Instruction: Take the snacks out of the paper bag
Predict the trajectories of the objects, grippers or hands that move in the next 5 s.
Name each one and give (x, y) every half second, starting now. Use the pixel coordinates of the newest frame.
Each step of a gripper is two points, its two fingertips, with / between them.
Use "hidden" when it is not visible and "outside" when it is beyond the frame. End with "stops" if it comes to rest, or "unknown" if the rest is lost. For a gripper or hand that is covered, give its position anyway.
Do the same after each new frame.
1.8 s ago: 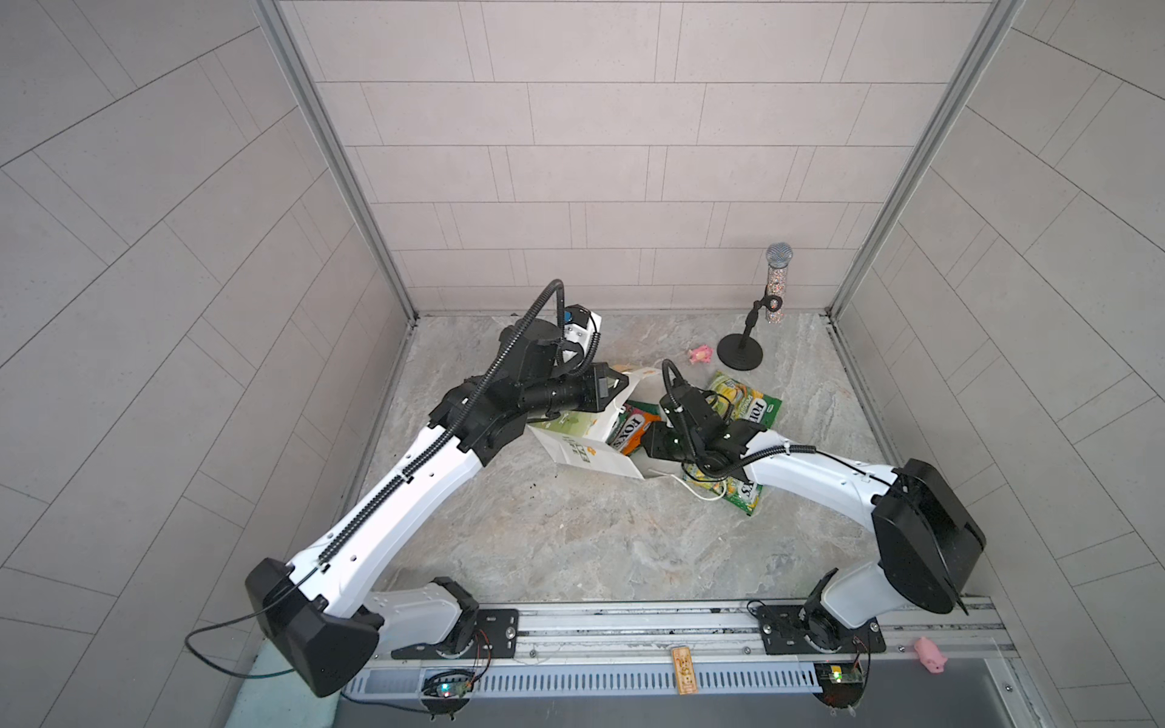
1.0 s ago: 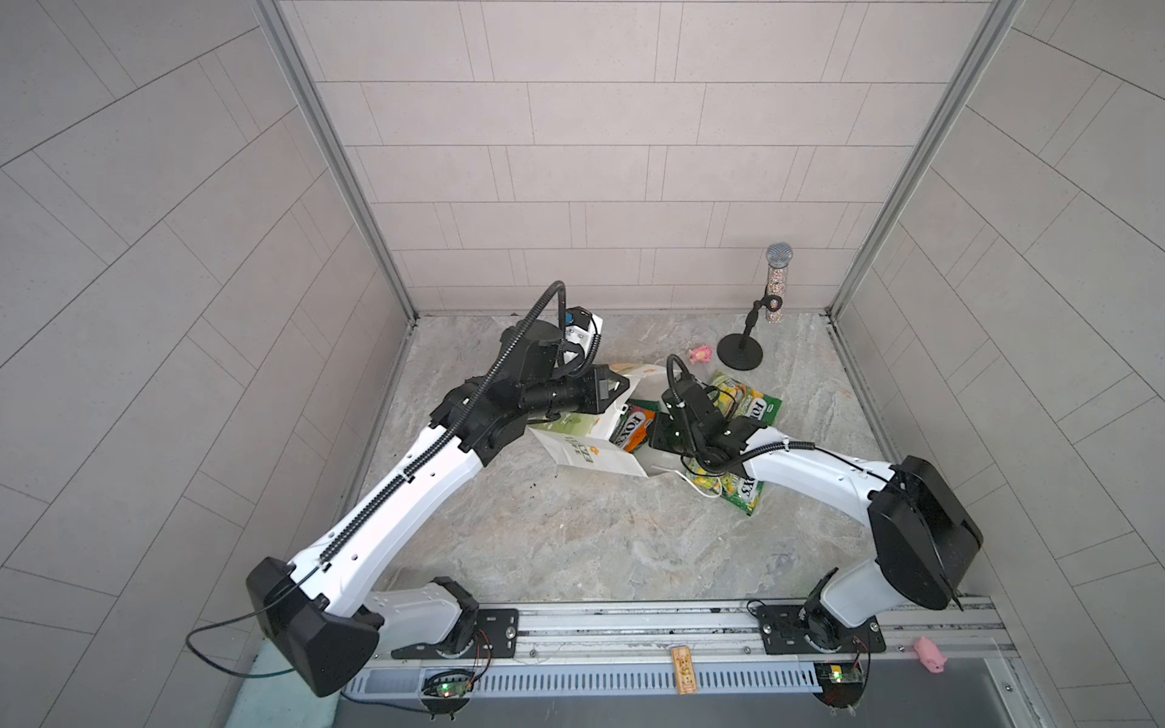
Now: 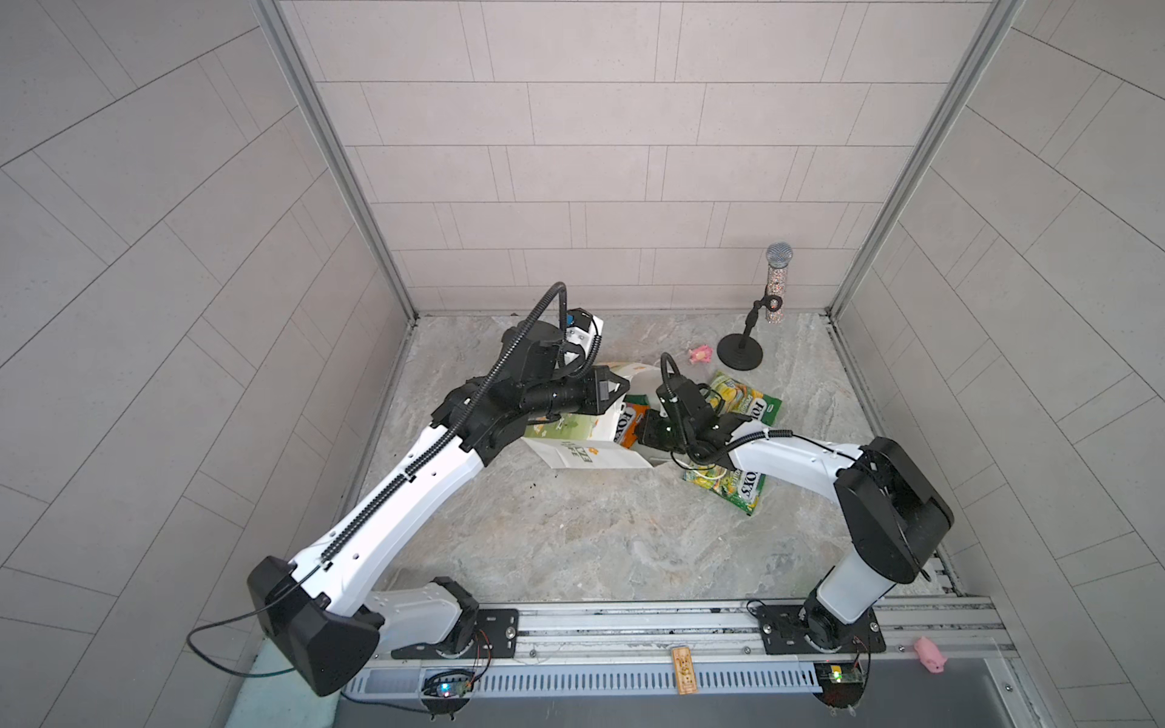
orange Fox's candy packet: (630, 426) (631, 427) (632, 428) (633, 430) (635, 430) (635, 430) (634, 430) (634, 431) (629, 442) stops
dark green chips bag: (633, 409) (633, 410) (633, 411) (635, 413) (635, 413) (635, 413) hidden hidden hidden hidden (633, 433)
right gripper: (635, 424)/(637, 437) (643, 422)/(644, 432) (650, 420)/(652, 428) (643, 424)/(644, 431) (644, 426)/(646, 433) (661, 433)/(663, 439) (645, 439)/(648, 447) (629, 445)/(634, 455) (615, 461)/(622, 475) (616, 467)/(622, 479) (631, 451)/(634, 464)

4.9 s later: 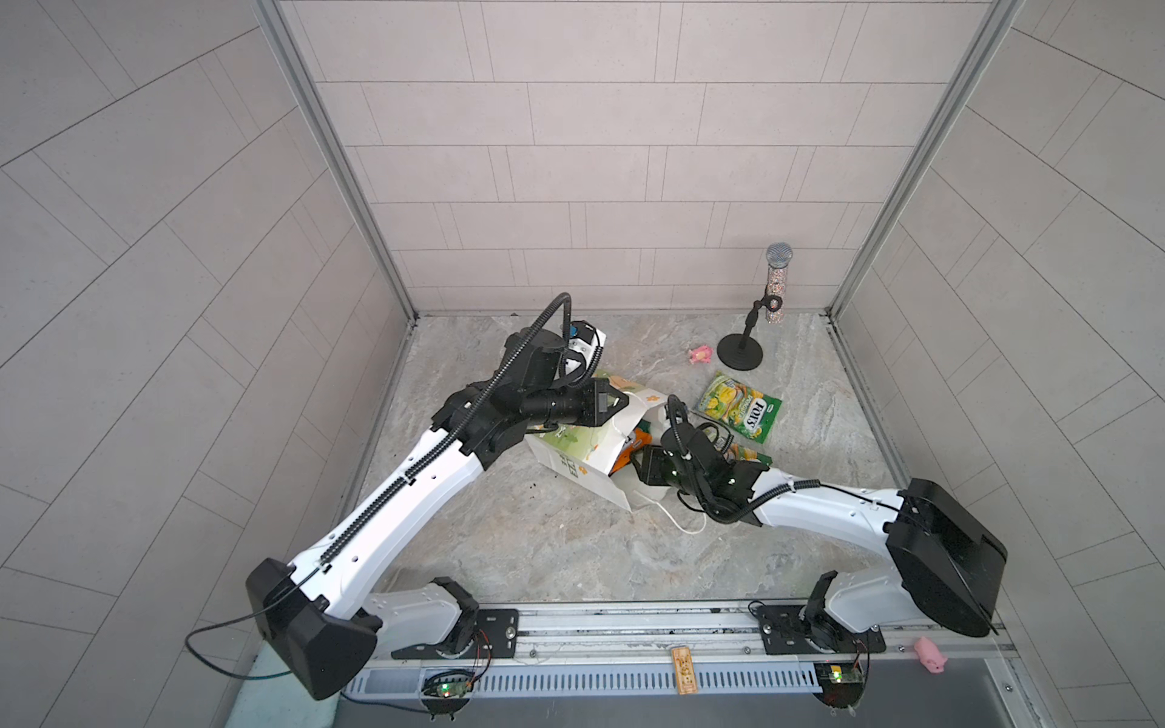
orange Fox's candy packet: (630, 448) (629, 448) (628, 448) (628, 448) (626, 446) (626, 444) (628, 439) (624, 433) (653, 421) (721, 395) (777, 392)
left gripper: (630, 397)/(630, 402) (630, 397)/(630, 402) (630, 397)/(630, 402) (630, 397)/(630, 402) (630, 397)/(630, 402) (630, 397)/(630, 402) (628, 395)/(628, 400) (608, 389)/(608, 395) stops
right gripper: (632, 451)/(635, 464) (626, 450)/(630, 463) (621, 450)/(624, 462) (621, 450)/(624, 462) (621, 446)/(624, 459) (623, 444)/(626, 455) (621, 442)/(624, 451) (624, 430)/(626, 435) (652, 413)/(653, 418) (719, 386)/(721, 392) (782, 380)/(784, 386)

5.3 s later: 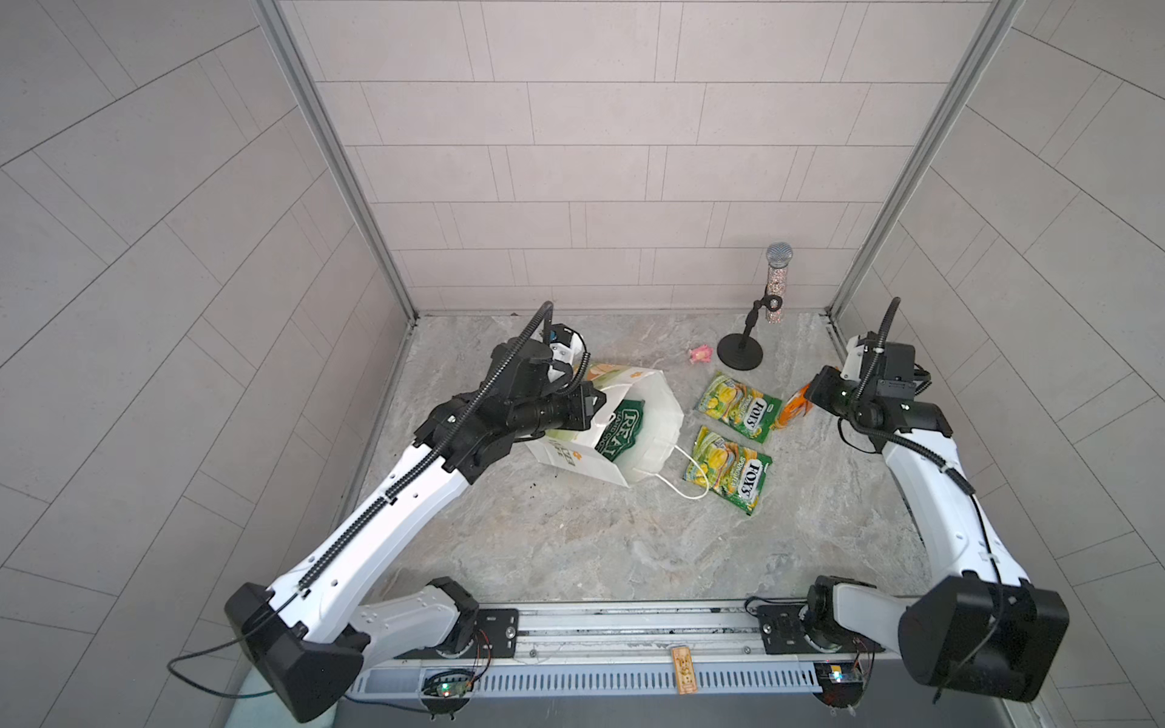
orange Fox's candy packet: (795, 404) (806, 406) (810, 412) (814, 418) stops
dark green chips bag: (621, 430) (621, 430) (622, 431) (623, 431) (623, 431) (623, 432) (621, 438) (617, 453) stops
right gripper: (806, 388)/(808, 393) (817, 394)/(819, 401) (826, 408)/(829, 416) (832, 416)/(836, 426) (798, 410)/(803, 422) (684, 425)/(688, 432) (633, 449)/(636, 458) (608, 475)/(617, 490) (605, 475)/(614, 491) (618, 459)/(623, 475) (615, 454)/(620, 470)

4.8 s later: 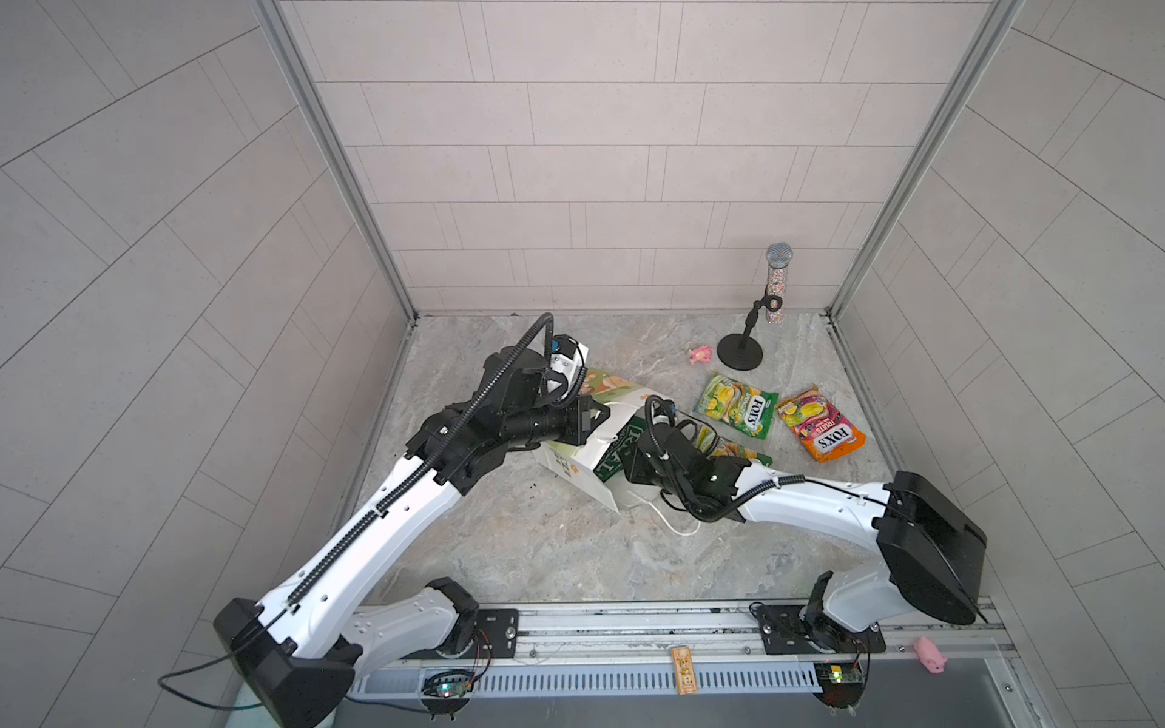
right gripper: (621, 453)/(626, 470) (606, 455)/(612, 470) (595, 450)/(603, 466) (600, 452)/(606, 469) (600, 456)/(606, 472) (600, 460)/(605, 474) (603, 454)/(608, 468) (608, 441)/(611, 455) (613, 437)/(616, 449) stops

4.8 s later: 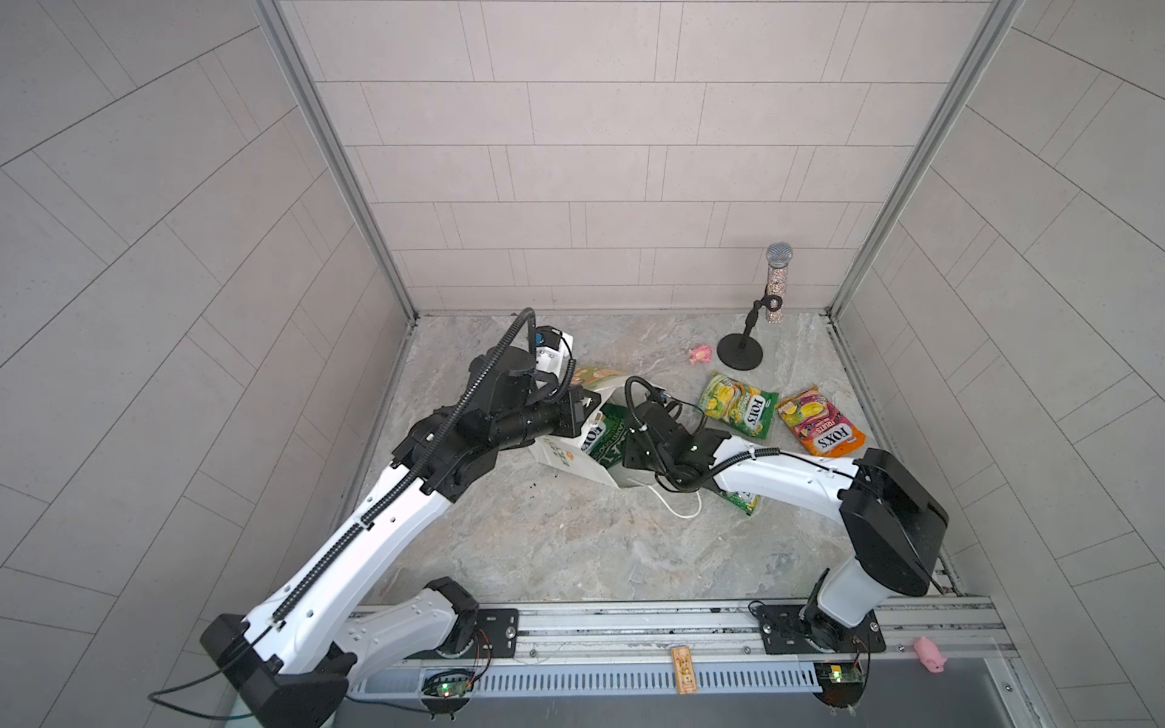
white paper bag: (599, 426) (599, 423) (600, 419) (605, 415) (611, 427) (606, 427) (587, 421) (557, 422) (539, 426) stops
dark green chips bag: (606, 435) (606, 431) (606, 426) (608, 417) (612, 399) (613, 366) (643, 307) (682, 290) (659, 331) (625, 383) (630, 413)
yellow-green snack packet: (590, 435) (589, 433) (588, 430) (588, 428) hidden hidden (572, 433) (556, 435) (542, 437) stops
left gripper: (601, 395)/(601, 400) (597, 395)/(597, 400) (593, 395)/(593, 400) (587, 395)/(587, 400) (579, 395)/(579, 400) (568, 395)/(568, 400) (542, 397)/(542, 403) (511, 400)/(511, 405) (491, 401)/(491, 408) (490, 401)/(490, 409) (499, 397)/(499, 404)
right gripper: (619, 442)/(623, 451) (622, 434)/(625, 443) (623, 423)/(625, 431) (618, 411)/(620, 417) (614, 380)/(616, 386) (616, 332)/(618, 338) (657, 258)/(659, 263) (691, 240)/(692, 245) (664, 292)/(666, 297) (646, 353)/(649, 358) (662, 385)/(667, 388)

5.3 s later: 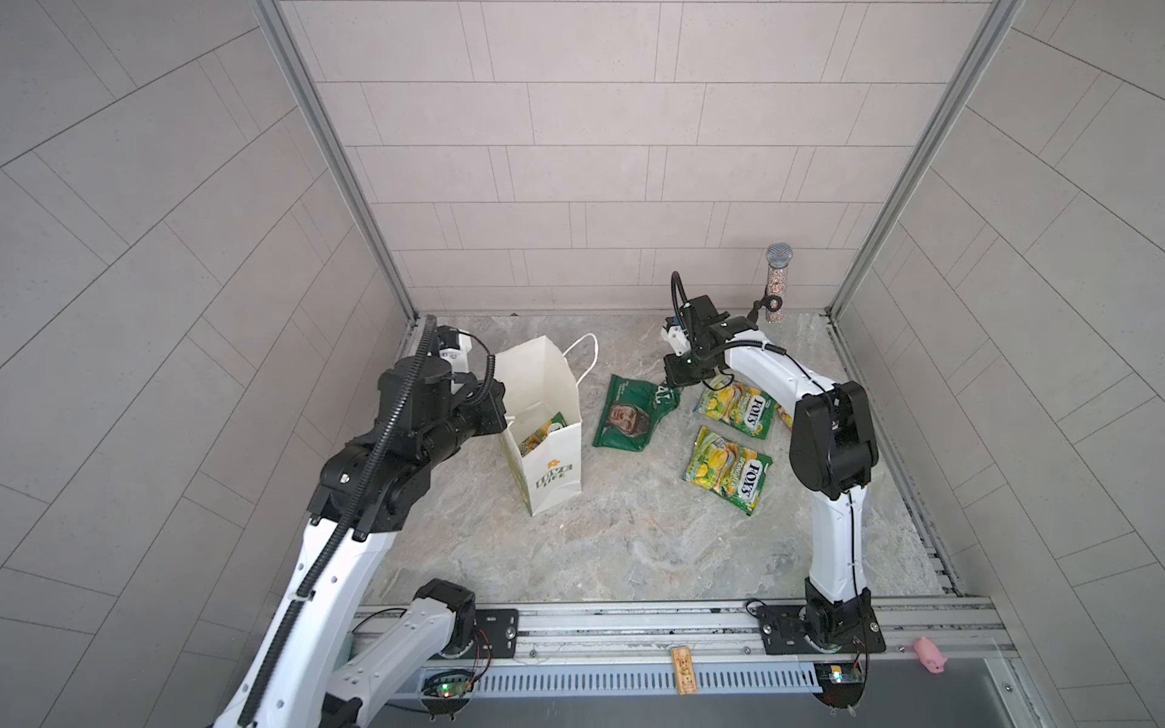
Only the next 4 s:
white paper bag: (541, 424) (541, 424) (545, 422) (562, 420) (591, 419) (600, 423) (610, 430) stops
dark green chips bag: (633, 413) (644, 411) (661, 411) stops
yellow-green snack packet: (542, 437) (542, 437) (548, 435) (564, 433) (587, 432) (592, 433) hidden hidden hidden
left gripper: (504, 391)/(504, 399) (509, 388)/(509, 395) (536, 375)/(536, 381) (575, 364)/(575, 369) (617, 369)/(617, 375) (635, 385)/(635, 390) (655, 414)/(655, 419) (652, 420)/(652, 426) (655, 426)/(655, 431)
right gripper: (664, 380)/(670, 384) (663, 377)/(672, 382) (677, 378)/(686, 387) (644, 412)/(650, 423) (618, 441)/(625, 453) (692, 437)/(697, 448) (721, 394)/(724, 406) (679, 400)/(683, 409) (641, 439)/(644, 446)

